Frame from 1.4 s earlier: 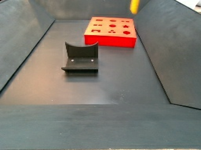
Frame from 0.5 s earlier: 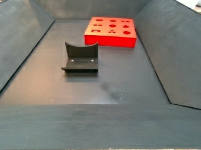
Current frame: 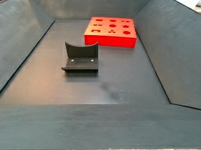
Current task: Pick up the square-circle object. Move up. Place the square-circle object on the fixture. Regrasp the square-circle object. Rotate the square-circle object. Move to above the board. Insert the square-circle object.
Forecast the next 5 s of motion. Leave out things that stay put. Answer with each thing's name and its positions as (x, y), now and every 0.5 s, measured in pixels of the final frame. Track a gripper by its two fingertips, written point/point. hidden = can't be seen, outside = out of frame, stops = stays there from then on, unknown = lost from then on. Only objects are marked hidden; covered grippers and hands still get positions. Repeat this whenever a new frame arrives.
yellow two-pronged square-circle peg: hidden hidden hidden hidden (117, 0) (124, 1) (128, 2) (129, 3) stops

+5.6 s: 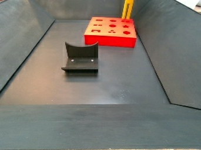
yellow two-pronged square-circle peg: (129, 3) (129, 2) (129, 4) (130, 5) (129, 5) (128, 6) (128, 7) (128, 7) (128, 8) (127, 8) (126, 8)
gripper: outside outside outside outside outside outside/(128, 0) outside/(127, 2) outside/(128, 2) (127, 0)/(128, 2) (127, 0)/(126, 2) outside/(125, 2)

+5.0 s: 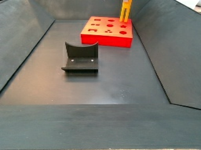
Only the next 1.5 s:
yellow two-pronged square-circle peg: (126, 8) (125, 8) (125, 9) (123, 12)
red board with shaped holes: (108, 31) (107, 31) (106, 31) (103, 33)
gripper: outside/(125, 2) (126, 0)/(125, 2) (125, 1)/(124, 3) (123, 5)/(122, 7)

